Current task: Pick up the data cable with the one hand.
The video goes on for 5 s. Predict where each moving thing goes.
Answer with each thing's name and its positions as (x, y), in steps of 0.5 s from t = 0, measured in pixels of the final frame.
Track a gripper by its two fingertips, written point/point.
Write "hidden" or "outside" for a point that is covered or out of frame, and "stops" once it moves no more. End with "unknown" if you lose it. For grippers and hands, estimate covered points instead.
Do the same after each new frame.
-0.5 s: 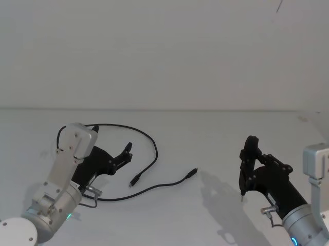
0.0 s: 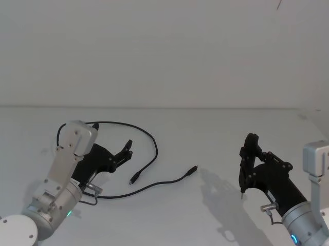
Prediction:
robot's left gripper: (98, 125)/(130, 143) (100, 129)/(130, 150) (115, 145)/(140, 168) (138, 161)/(156, 187) (150, 167)/(165, 193) (154, 168)/(168, 195) (161, 172)/(172, 197) (165, 177)/(170, 190) (167, 181)/(167, 183) (163, 183)/(163, 185) (154, 190)/(155, 192)

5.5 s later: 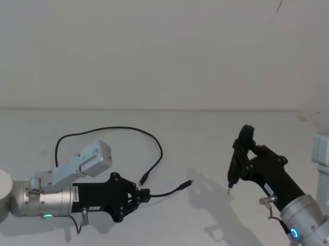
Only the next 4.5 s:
black tester screwdriver: (240, 155) (218, 147) (203, 143) (198, 141) (199, 146) (204, 151) (205, 153) (205, 154) (204, 149) (204, 145)
robot's right gripper: (237, 143)/(247, 141) (216, 132)/(225, 131) (200, 131)/(209, 129) (198, 129)/(206, 127) (199, 132)/(207, 129) (202, 138)/(210, 135) (204, 140)/(212, 137) (204, 141)/(211, 139) (204, 135)/(212, 134) (203, 130)/(210, 129)

